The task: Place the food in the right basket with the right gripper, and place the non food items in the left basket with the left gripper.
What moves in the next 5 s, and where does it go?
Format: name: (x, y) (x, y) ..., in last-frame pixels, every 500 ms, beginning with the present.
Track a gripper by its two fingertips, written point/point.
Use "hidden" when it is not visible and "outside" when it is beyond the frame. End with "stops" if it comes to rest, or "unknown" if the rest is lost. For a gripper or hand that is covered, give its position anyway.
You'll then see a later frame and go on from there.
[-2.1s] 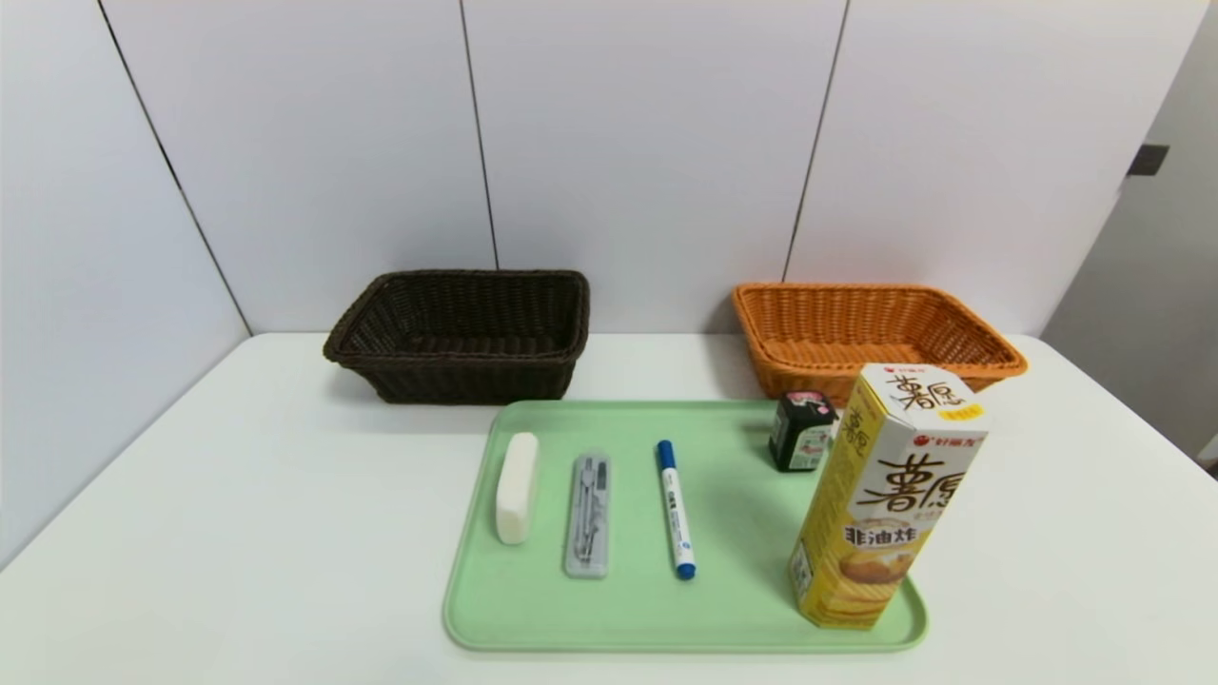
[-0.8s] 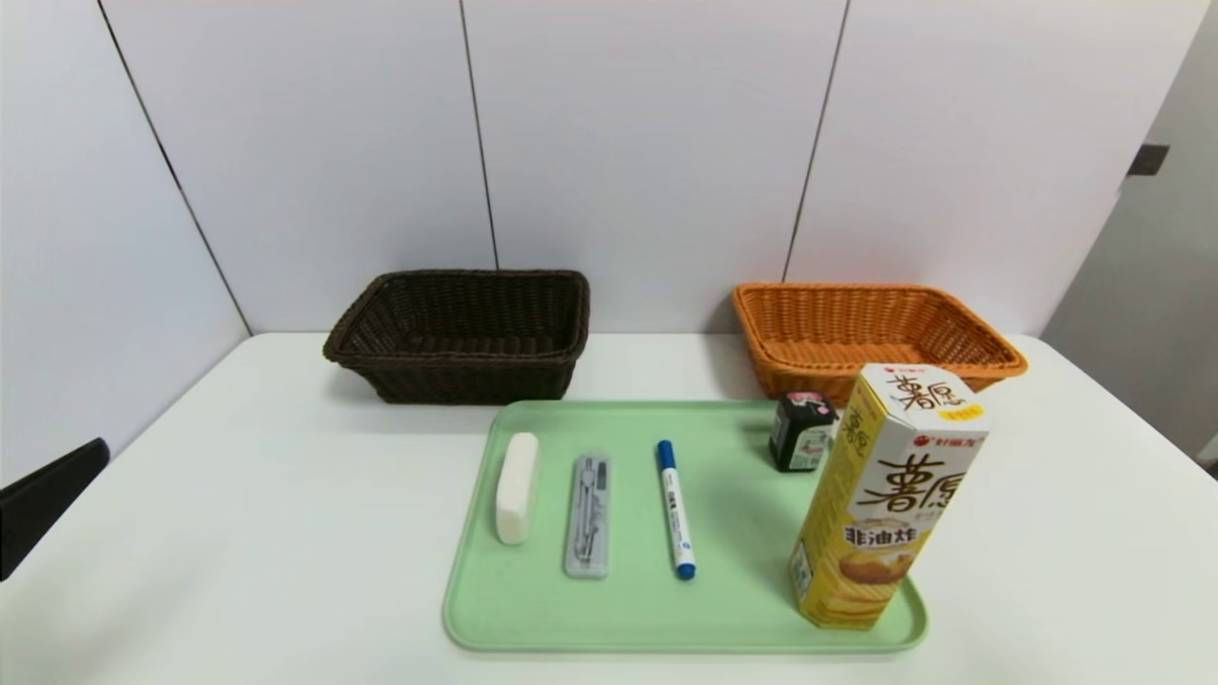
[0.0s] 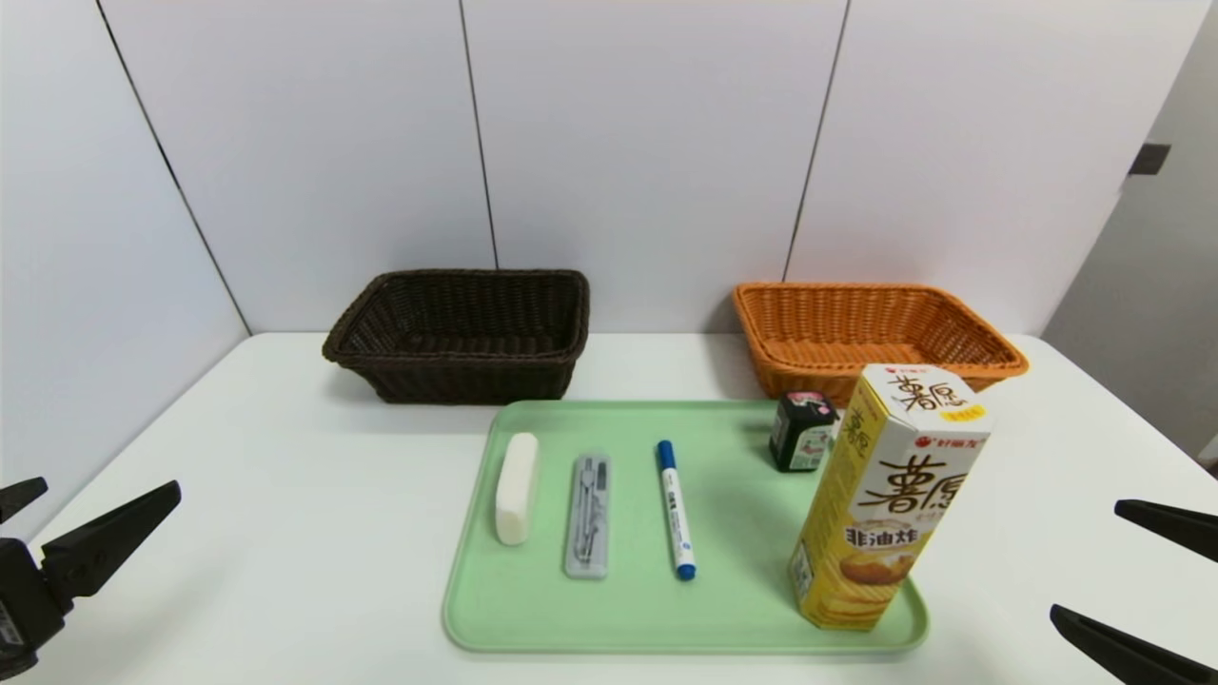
yellow potato chip box: (887, 497) (887, 497) (886, 495) (882, 488) (875, 479) (878, 473) (951, 354) (1040, 207) (1047, 152) (1010, 158) (980, 198)
robot's left gripper: (48, 492)/(175, 488) (36, 507)/(164, 504) (34, 510)/(163, 508) (35, 509)/(163, 508) (36, 515)/(164, 513) (39, 526)/(168, 525) (39, 534)/(167, 533) (26, 516)/(156, 513) outside/(104, 357) (117, 255)/(219, 238) (193, 288)/(285, 274)
robot's right gripper: (1050, 612)/(1111, 514) (968, 574)/(1024, 483) (892, 581)/(932, 484) (841, 546)/(887, 466) (817, 513)/(864, 449) (829, 502)/(852, 470) (854, 416)/(879, 384) (1001, 201)/(1037, 191) (982, 179)/(1020, 174) (961, 176)/(1001, 172) (940, 207)/(976, 205)

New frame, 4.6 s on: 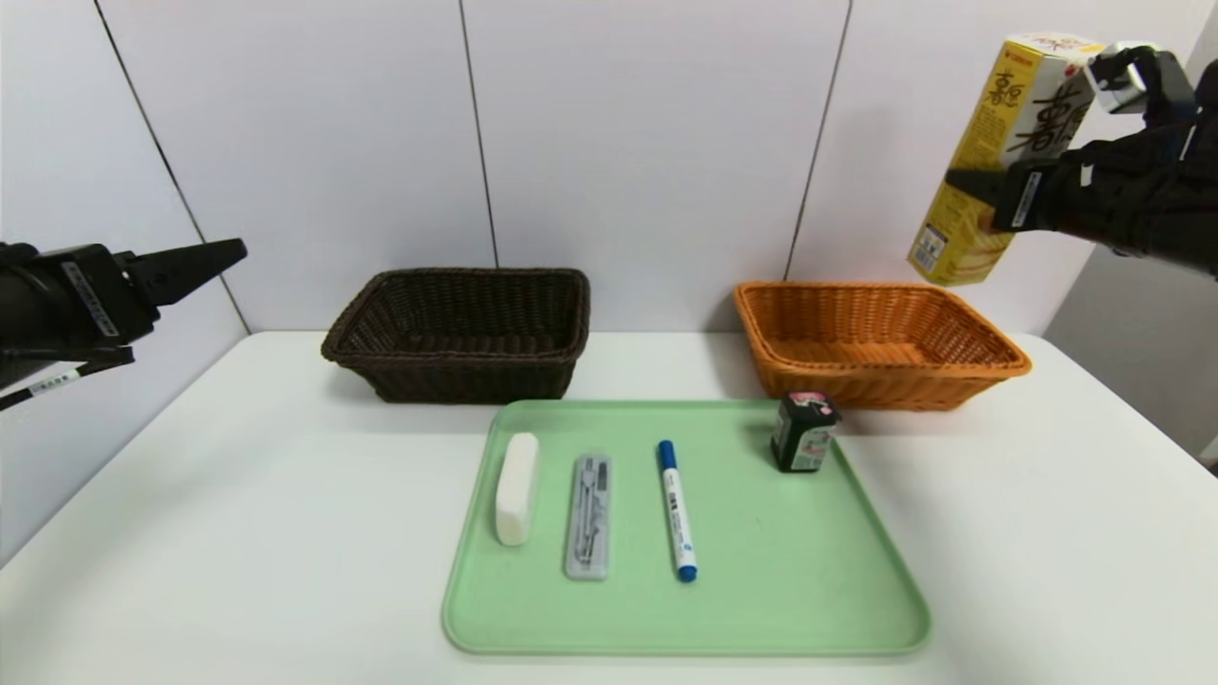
yellow potato chip box: (1003, 160) (974, 208) (960, 235) (948, 261) (938, 280) stops
robot's left gripper: (140, 266)/(240, 249) (196, 290)/(289, 276) (208, 294)/(299, 281) (209, 288)/(299, 274) (208, 288)/(299, 274) (206, 285)/(297, 271) (209, 290)/(299, 276) (212, 304)/(303, 290) (213, 311)/(303, 297) stops
robot's right gripper: (957, 180)/(997, 176) (934, 220)/(969, 217) (913, 260)/(946, 258) (908, 267)/(950, 265) (903, 264)/(964, 260) (946, 287)/(1022, 282) (1001, 327)/(1093, 315) (934, 428)/(1013, 384) (877, 466)/(949, 414) (832, 477)/(900, 430) (804, 490)/(869, 451)

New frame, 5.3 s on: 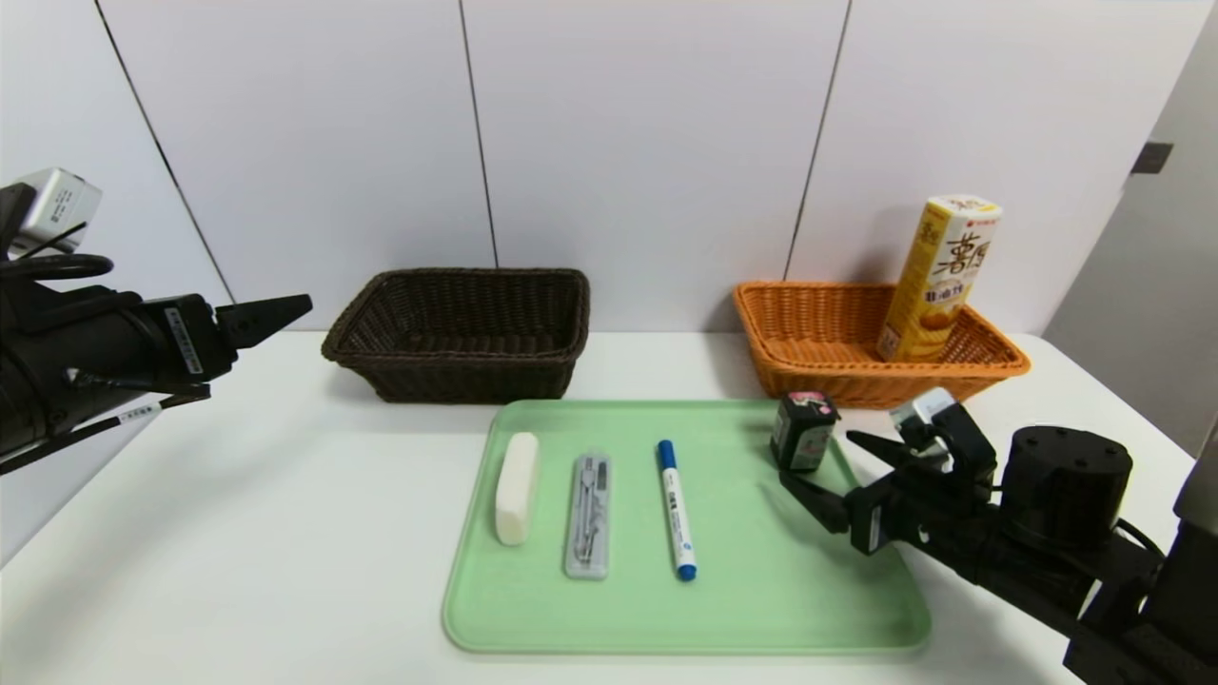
small black and pink container: (803, 432) (803, 432) (803, 432) (805, 431) (808, 429) (808, 406) (848, 341) (909, 259) (907, 255) (878, 284) (856, 301)
robot's left gripper: (214, 317)/(304, 304) (215, 321)/(305, 309) (214, 321)/(305, 309) (213, 321)/(304, 309) (213, 320)/(304, 309) (213, 321)/(304, 309) (209, 320)/(301, 308) (198, 317)/(291, 306) (191, 321)/(285, 310) stops
robot's right gripper: (787, 475)/(851, 438) (780, 455)/(844, 421) (775, 448)/(839, 415) (771, 443)/(835, 411) (789, 435)/(816, 422) (784, 421)/(810, 406) (821, 305)/(852, 289) (902, 225)/(937, 216) (876, 263)/(908, 255) (853, 298)/(883, 289) (832, 310)/(860, 302)

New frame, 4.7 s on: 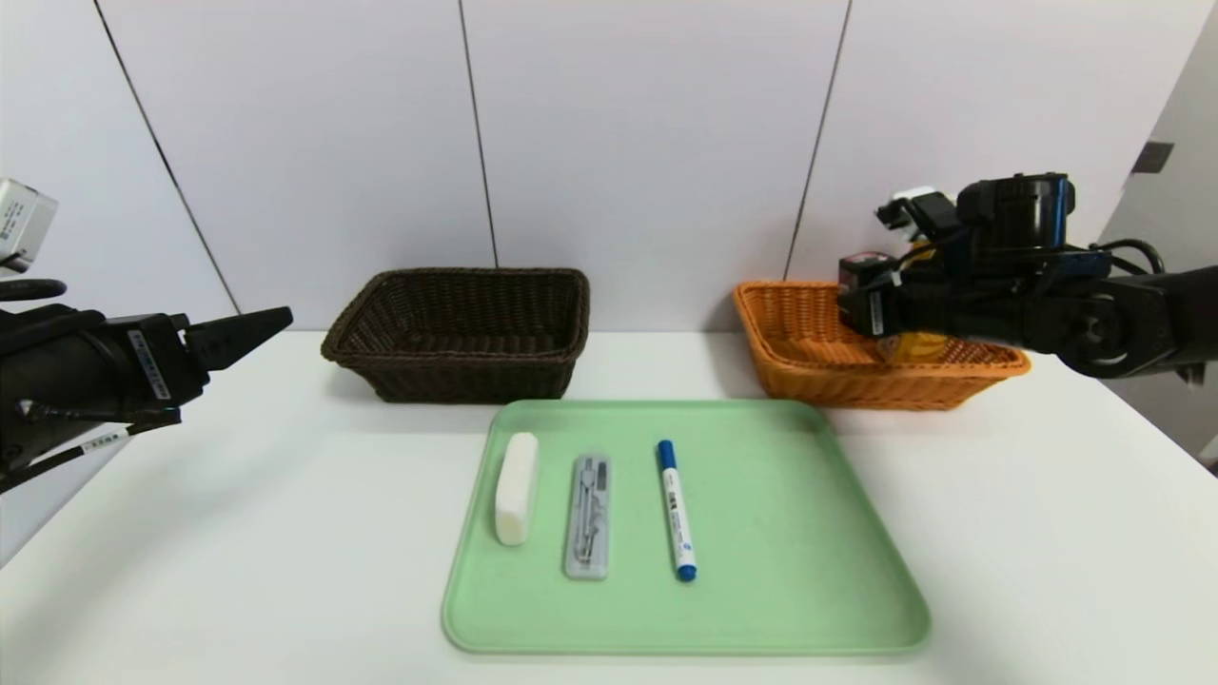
small black and pink container: (868, 293) (850, 305) (841, 321) (844, 344) (850, 353) stops
robot's left gripper: (190, 327)/(284, 315) (186, 324)/(281, 313) (186, 324)/(281, 312) (186, 324)/(280, 311) (186, 324)/(280, 311) (185, 329)/(280, 316) (188, 341)/(282, 330) (205, 342)/(297, 335) (309, 338)/(417, 344) (368, 416)/(485, 448) (456, 440)/(571, 462)
robot's right gripper: (846, 301)/(876, 293) (828, 316)/(856, 308) (824, 316)/(852, 309) (813, 316)/(863, 302) (818, 286)/(883, 269) (868, 237)/(953, 217) (982, 342)/(1090, 322) (1043, 427)/(1160, 411) (1060, 449)/(1179, 432) (1064, 457)/(1183, 437) (1064, 472)/(1184, 446)

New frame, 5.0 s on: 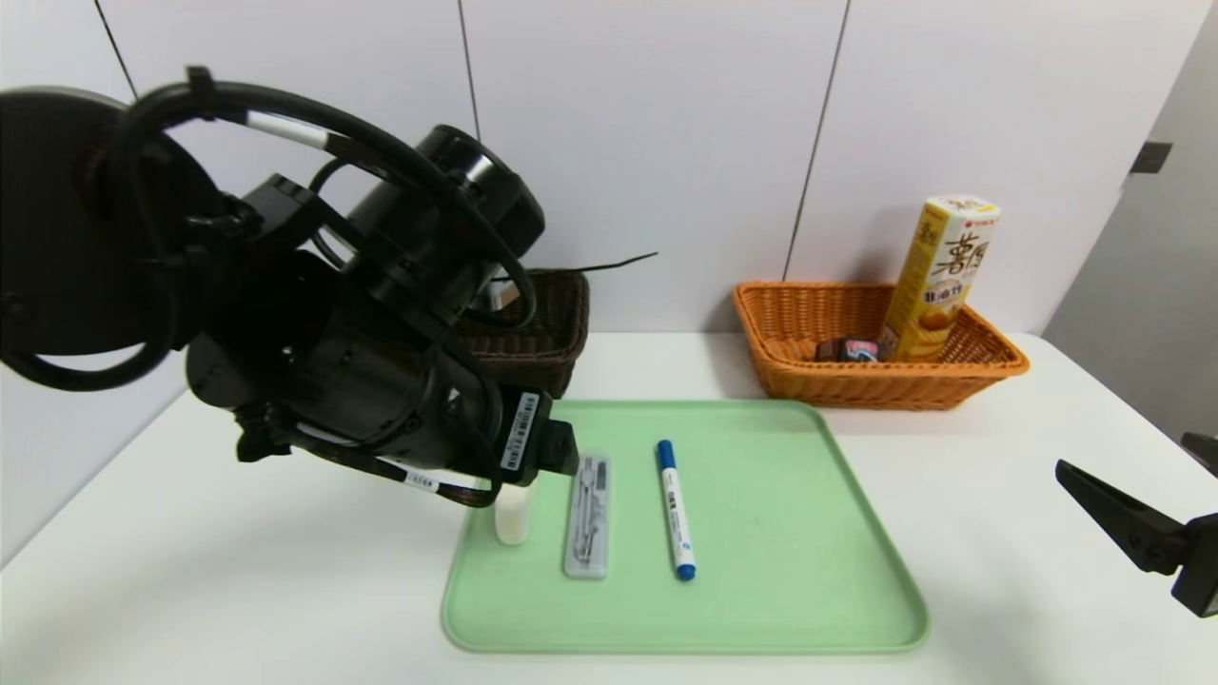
white soap bar: (516, 487) (516, 487) (516, 487) (516, 487) (516, 487) (516, 487) (516, 487) (516, 487) (512, 485) (493, 420) (464, 315)
robot's left gripper: (456, 440)/(571, 462) (456, 450)/(560, 468) (481, 460)/(577, 477) (491, 461)/(583, 477) (490, 463)/(582, 480) (476, 464)/(567, 483) (478, 465)/(569, 486) (482, 466)/(569, 486) (510, 470)/(541, 477) (507, 465)/(533, 471) (482, 314)/(508, 317)
robot's right gripper: (1064, 472)/(1184, 446) (1065, 475)/(1186, 448) (1066, 481)/(1187, 454) (1062, 495)/(1182, 467) (1064, 509)/(1184, 479) (1066, 520)/(1185, 490) (1065, 523)/(1184, 492) (1060, 529)/(1176, 495) stops

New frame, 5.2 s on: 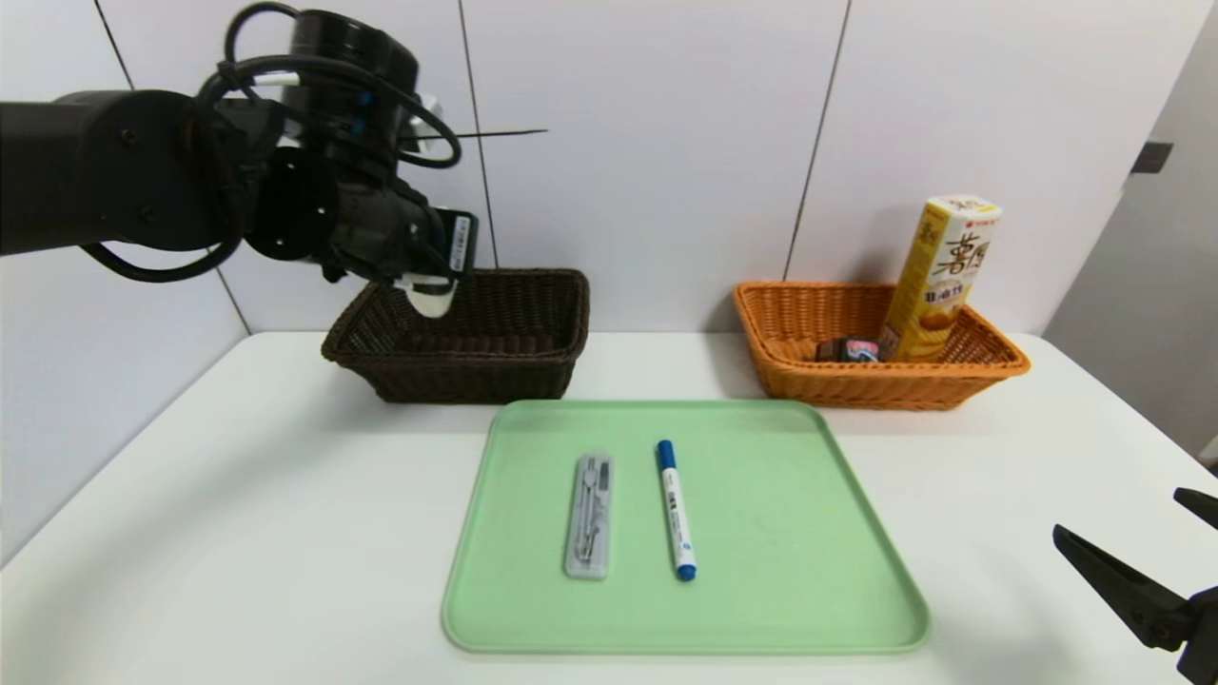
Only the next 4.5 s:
white soap bar: (436, 261) (383, 252) (384, 297) (392, 313) (428, 333) (458, 345) (461, 346) hidden hidden hidden
robot's left gripper: (422, 237)/(448, 241) (377, 242)/(401, 246) (383, 286)/(406, 288) (387, 296)/(408, 298) (376, 300)/(421, 303) (377, 250)/(447, 255) (434, 343)/(535, 341) (470, 449)/(583, 456) (501, 467)/(608, 475) (512, 483)/(613, 493)
robot's right gripper: (1061, 536)/(1177, 501) (1064, 526)/(1181, 492) (1068, 515)/(1186, 482) (1075, 514)/(1194, 479) (1075, 513)/(1194, 479) (1072, 518)/(1190, 483) (1069, 521)/(1185, 484) (1066, 534)/(1182, 494) stops

